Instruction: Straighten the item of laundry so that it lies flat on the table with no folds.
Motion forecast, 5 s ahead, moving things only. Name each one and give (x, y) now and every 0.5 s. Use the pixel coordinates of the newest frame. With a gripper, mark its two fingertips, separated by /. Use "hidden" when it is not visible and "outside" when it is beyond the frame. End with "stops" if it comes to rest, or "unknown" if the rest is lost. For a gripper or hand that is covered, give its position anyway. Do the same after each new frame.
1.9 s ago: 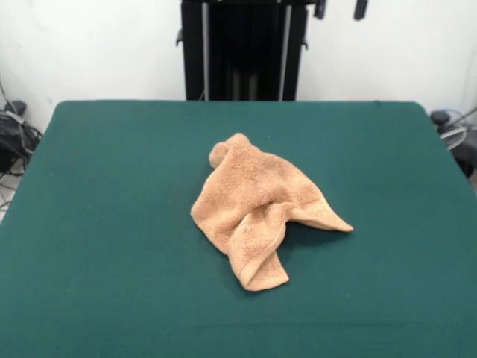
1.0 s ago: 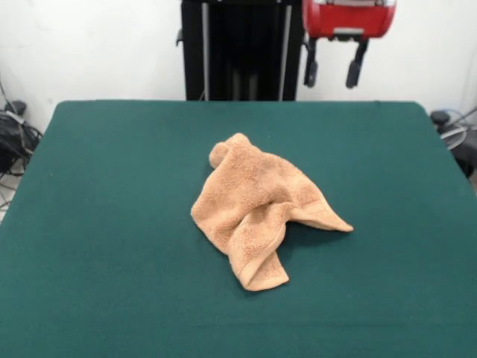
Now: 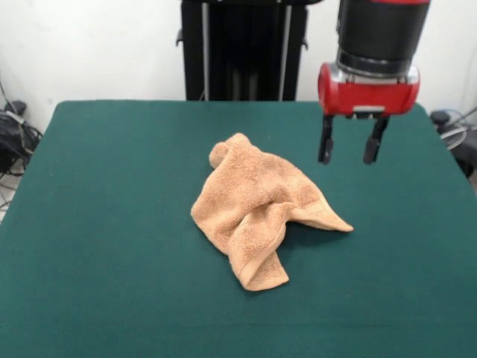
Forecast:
red and black robot gripper: (324, 163)/(369, 163) (322, 185)/(366, 185) (336, 200)/(378, 200) (351, 201)/(390, 201) (341, 197)/(377, 197) (327, 196)/(361, 197) (314, 198)/(346, 200) (306, 201)/(338, 204) (300, 202)/(331, 206) stops

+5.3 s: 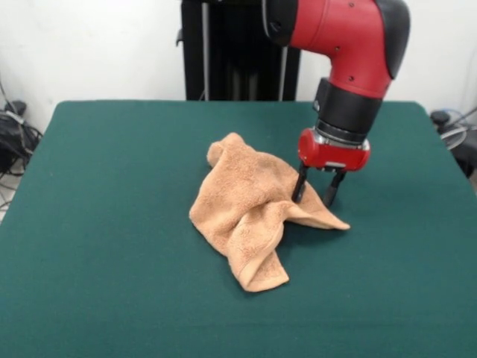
red and black robot gripper: (296, 201)/(327, 206) (301, 202)/(318, 206) (302, 203)/(311, 206) (301, 203)/(310, 205) (305, 194)/(313, 196) (312, 173)/(321, 175) (318, 162)/(328, 164) (315, 160)/(334, 164) (310, 160)/(345, 164) (316, 163)/(351, 167) (318, 167)/(353, 172)

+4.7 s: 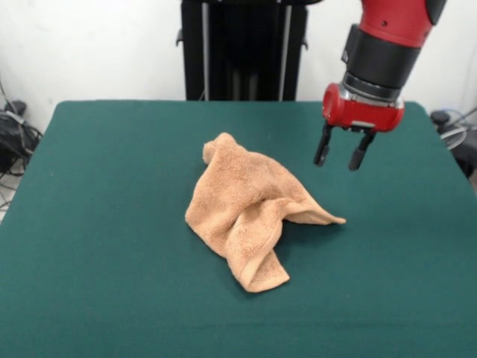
orange towel: (252, 207) (252, 207) (252, 207) (252, 208) (254, 209) (260, 214) (271, 222) (273, 223) (273, 223) (274, 223) (279, 224)
red and black robot gripper: (318, 165)/(353, 169) (316, 169)/(351, 174) (296, 174)/(331, 182) (281, 195)/(317, 203) (286, 209)/(319, 223) (291, 228)/(324, 241) (304, 255)/(340, 263) (305, 260)/(342, 268) (305, 260)/(342, 268) (307, 262)/(346, 269) (314, 264)/(355, 270)

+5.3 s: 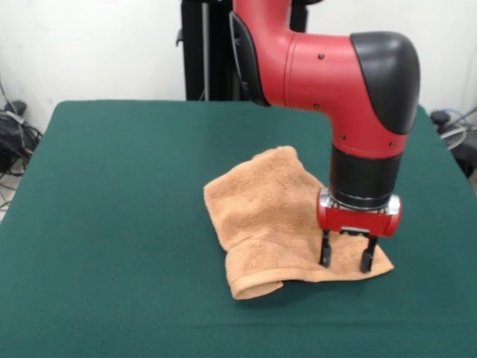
orange towel: (284, 225) (293, 224) (297, 223) (297, 223) (298, 223) (303, 223) (312, 224) (318, 225) (320, 225) stops
red and black robot gripper: (324, 266)/(365, 271) (336, 265)/(377, 270) (341, 264)/(382, 268) (341, 264)/(382, 268) (343, 263)/(384, 268) (350, 261)/(391, 267) (364, 259)/(406, 264) (377, 256)/(418, 261) (382, 255)/(423, 260) (384, 254)/(425, 259) (386, 253)/(427, 258)

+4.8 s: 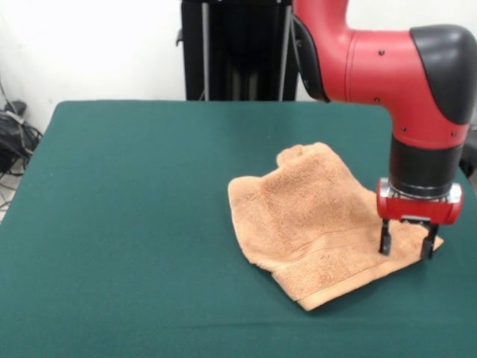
red and black robot gripper: (385, 254)/(426, 259) (390, 250)/(432, 255) (402, 244)/(444, 248) (410, 240)/(451, 244) (413, 237)/(453, 241) (407, 233)/(447, 238) (408, 223)/(446, 229) (404, 220)/(442, 227) (397, 220)/(435, 225) (391, 218)/(427, 220) (399, 219)/(418, 216)

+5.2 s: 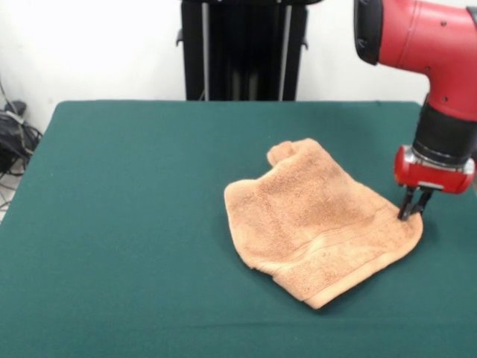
red and black robot gripper: (402, 219)/(415, 216) (402, 219)/(415, 216) (399, 218)/(412, 214) (395, 207)/(408, 204) (396, 181)/(410, 178) (402, 171)/(417, 169) (398, 172)/(412, 171) (383, 189)/(397, 189) (378, 197)/(392, 197) (379, 199)/(404, 202) (379, 200)/(419, 207)

